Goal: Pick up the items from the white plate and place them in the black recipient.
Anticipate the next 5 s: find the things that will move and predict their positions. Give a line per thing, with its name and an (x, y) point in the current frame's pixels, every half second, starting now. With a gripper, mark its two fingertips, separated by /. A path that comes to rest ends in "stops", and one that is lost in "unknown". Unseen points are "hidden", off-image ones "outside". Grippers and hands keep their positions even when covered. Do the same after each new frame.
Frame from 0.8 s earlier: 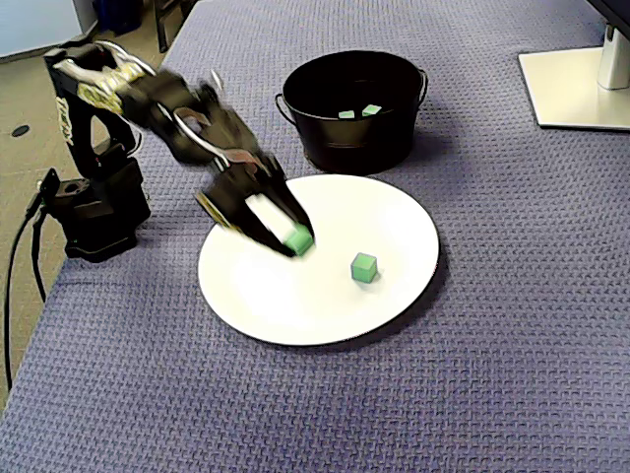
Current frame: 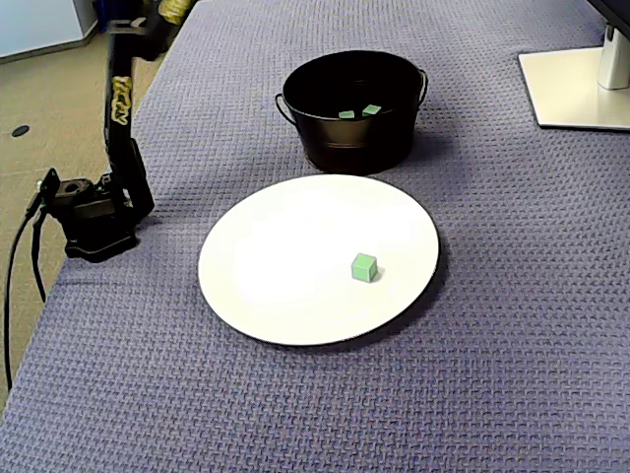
small green cube: hidden (358, 77) (374, 109) stops
small green cube: (364, 268) (364, 268) (364, 268) (364, 268) (364, 268) (364, 268) hidden hidden hidden hidden (342, 112)
gripper: outside (354, 88)/(363, 83) (326, 68)/(352, 45) (324, 227)/(355, 237) (344, 265)/(379, 279) (351, 266)/(370, 273) (353, 265)/(356, 266) (344, 71)/(346, 67) (347, 6)/(346, 4) (356, 101)/(355, 94) (287, 34)/(285, 26)

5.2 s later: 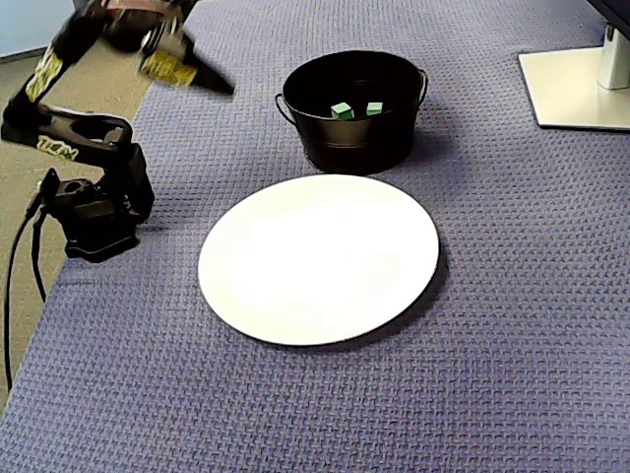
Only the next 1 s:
gripper: (238, 89)/(239, 87) (202, 215)/(202, 215) (193, 227)/(196, 223)

